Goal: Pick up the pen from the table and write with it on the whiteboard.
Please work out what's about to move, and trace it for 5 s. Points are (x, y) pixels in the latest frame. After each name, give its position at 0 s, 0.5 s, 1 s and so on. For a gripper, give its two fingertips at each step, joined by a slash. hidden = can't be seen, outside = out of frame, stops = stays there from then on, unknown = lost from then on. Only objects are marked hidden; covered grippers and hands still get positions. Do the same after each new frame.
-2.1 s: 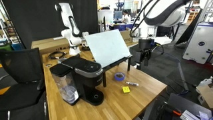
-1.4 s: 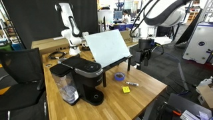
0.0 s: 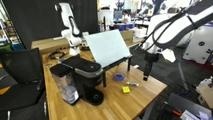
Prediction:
gripper: (147, 73)/(145, 79) (145, 70)/(144, 77) (147, 75)/(145, 81) (145, 76)/(144, 82) (145, 76)/(143, 82) (143, 80)/(142, 87) (141, 78)/(139, 86) (139, 79)/(138, 86) (139, 81)/(139, 88) stops

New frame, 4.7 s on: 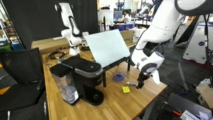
white marker pen: (132, 84) (132, 84) (132, 84) (132, 84) (130, 82) (129, 81) (129, 80) (131, 79) (132, 79) (133, 79) (134, 78)
gripper: (138, 81)/(138, 88) (138, 82)/(138, 90) (137, 83)/(137, 89) (136, 85)/(136, 87) (136, 85)/(136, 86) (134, 83)/(133, 84) (133, 81)/(132, 82) (137, 83)/(136, 85) (137, 81)/(136, 83) (138, 81)/(137, 82) (140, 82)/(139, 83)

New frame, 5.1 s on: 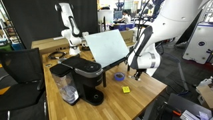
white marker pen: (134, 78) (126, 60) (124, 54) (123, 53) (120, 53) (122, 53) (123, 53) (124, 52) (124, 49) (121, 51) (116, 55)
gripper: (138, 78)/(137, 80) (128, 58)/(127, 59) (125, 52)/(124, 53) (124, 50)/(123, 51) (122, 50)/(121, 51) (119, 51)/(118, 52) (122, 52)/(121, 53) (127, 50)/(126, 51) (126, 47)/(125, 48) (124, 49)/(122, 50) (118, 53)/(117, 54)

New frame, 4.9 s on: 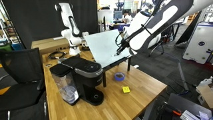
white marker pen: (116, 55) (115, 57) (118, 53) (118, 51) (112, 51) (107, 56) (116, 60) (122, 59) (126, 55) (128, 55) (123, 56)
gripper: (119, 53)/(118, 54) (117, 54)/(116, 56) (121, 51)/(120, 52) (122, 49)/(121, 50) (117, 51)/(116, 53) (108, 55)/(107, 56) (120, 61)/(119, 62) (123, 59)/(122, 60) (127, 55)/(126, 56) (130, 54)/(128, 55) (126, 56)/(124, 56)

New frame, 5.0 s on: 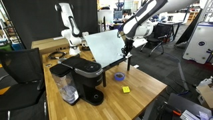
white marker pen: (123, 56) (121, 56) (116, 57) (118, 58) (126, 62) (133, 69) (140, 77) (145, 83) stops
gripper: (126, 56)/(124, 56) (124, 56)/(123, 57) (120, 57)/(118, 58) (121, 58)/(119, 59) (129, 61)/(129, 62) (140, 75)/(140, 77) (144, 78)/(143, 79) (149, 83)/(149, 85) (150, 84)/(149, 86) (146, 82)/(144, 84) (143, 77)/(139, 82)

